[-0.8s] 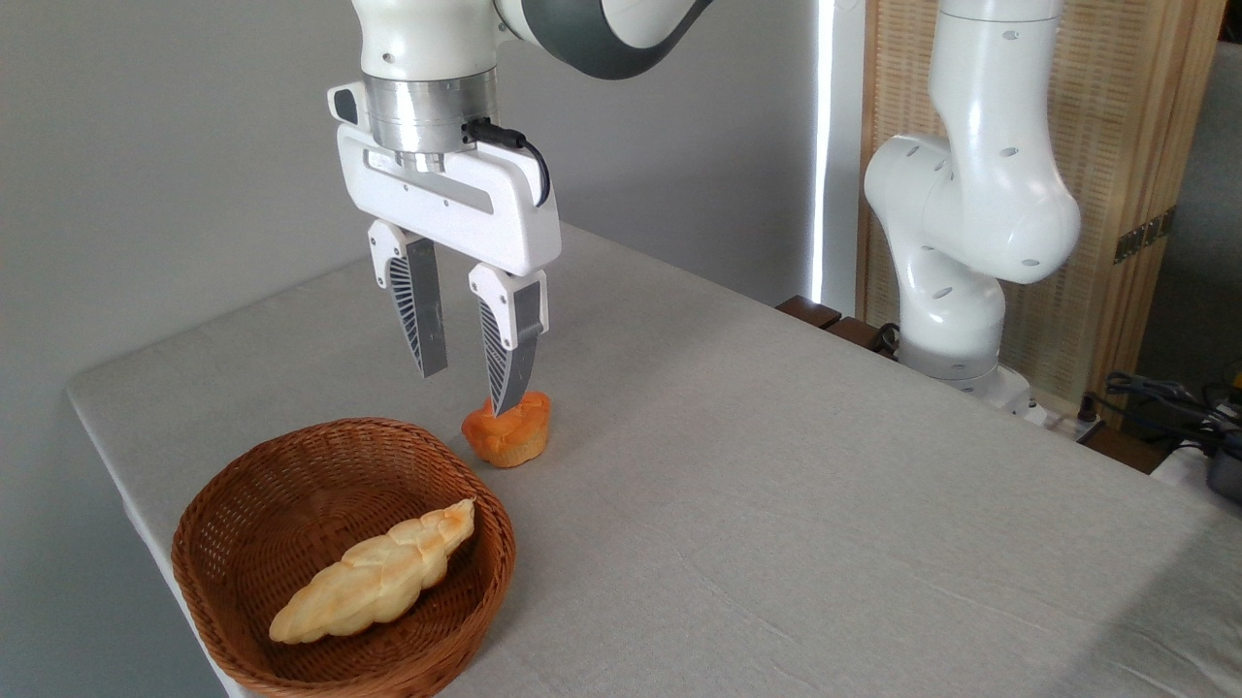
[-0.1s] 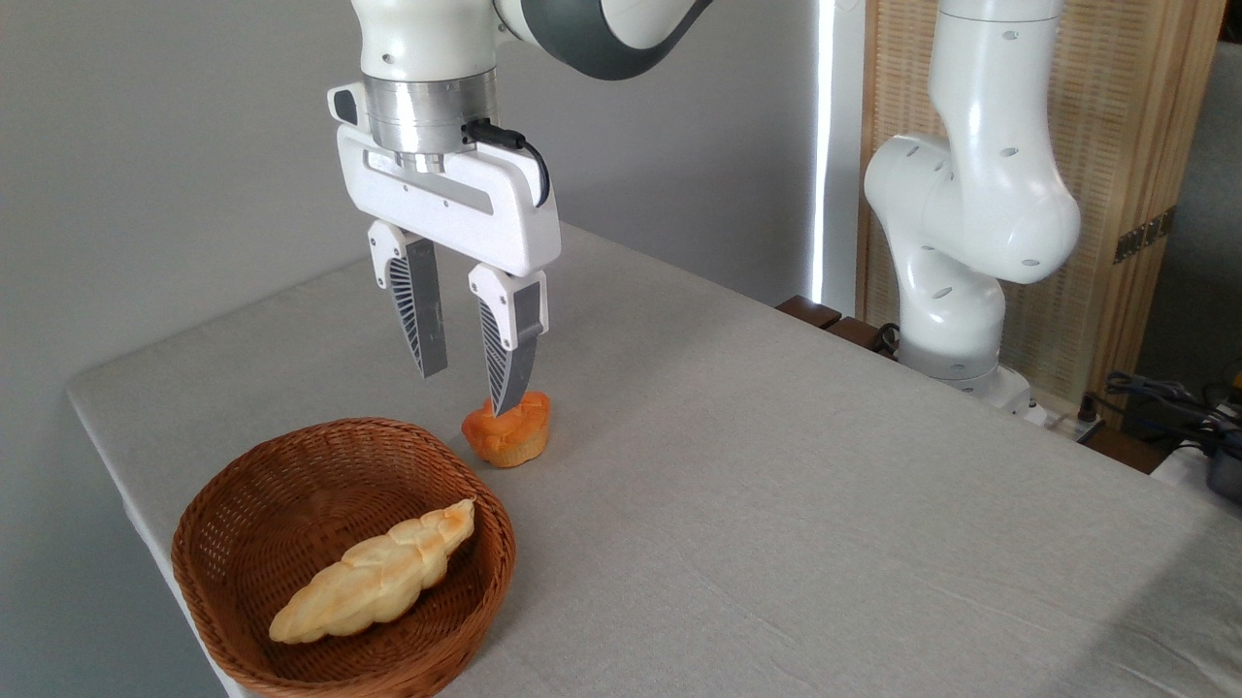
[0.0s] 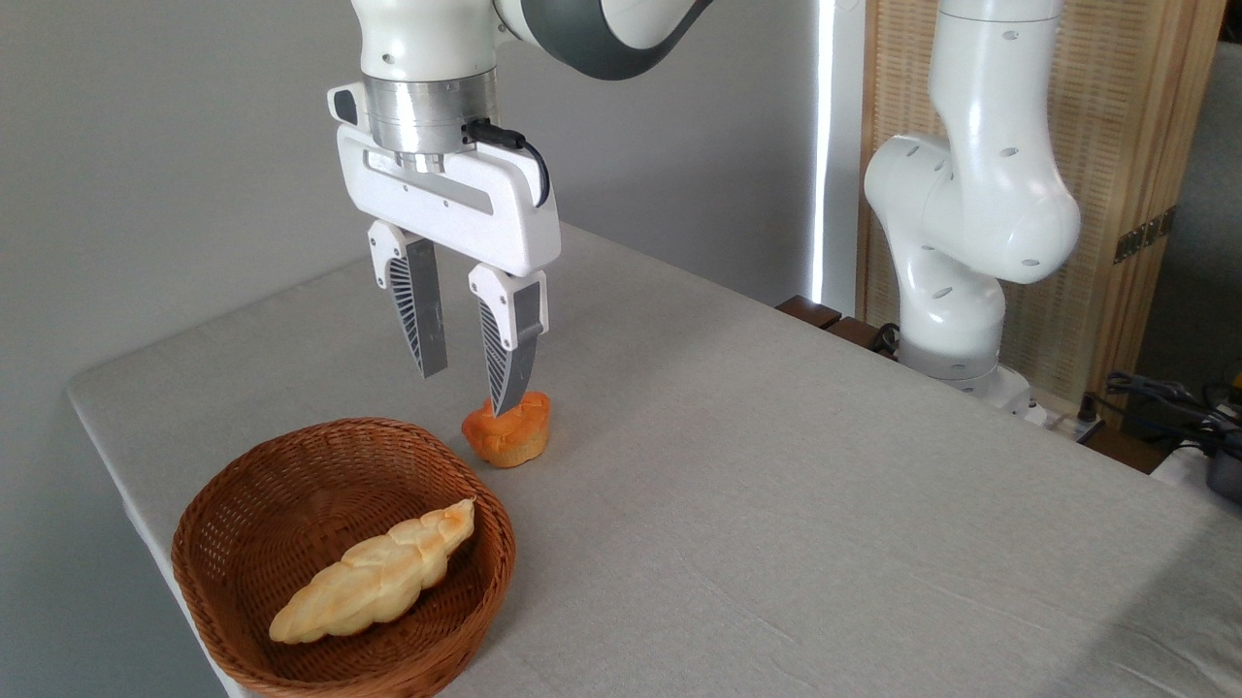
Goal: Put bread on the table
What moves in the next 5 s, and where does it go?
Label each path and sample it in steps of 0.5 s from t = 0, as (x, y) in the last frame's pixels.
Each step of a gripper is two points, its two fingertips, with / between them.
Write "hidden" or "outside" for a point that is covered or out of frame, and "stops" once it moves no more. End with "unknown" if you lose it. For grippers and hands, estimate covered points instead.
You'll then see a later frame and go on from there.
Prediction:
long braided bread: (375, 576) (375, 576) (375, 576) (375, 576) (374, 576) (372, 575) (370, 574) (367, 572) (366, 572) (364, 577) (379, 550)
robot gripper: (435, 372)/(506, 411) (435, 372)/(506, 411) (435, 372)/(506, 411) (438, 380)/(508, 419) (437, 397)/(504, 436) (418, 450)/(484, 491) (399, 504)/(463, 547) (383, 546)/(445, 591) (385, 548)/(434, 587) (383, 551)/(412, 575) (392, 519)/(419, 541)

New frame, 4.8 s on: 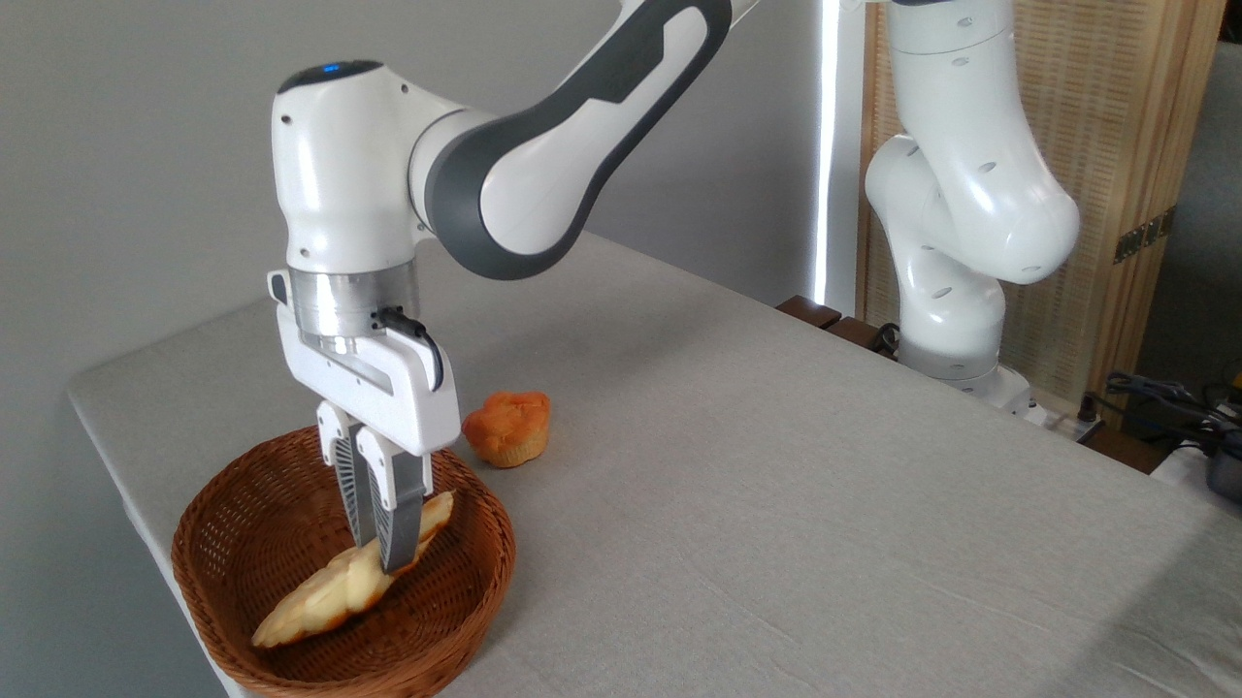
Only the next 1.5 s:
long braided bread: (353, 576) (417, 512) (480, 447) (581, 431)
robot gripper: (369, 545)/(396, 568) (426, 481)/(455, 500) (483, 416)/(514, 432) (560, 383)/(588, 397)

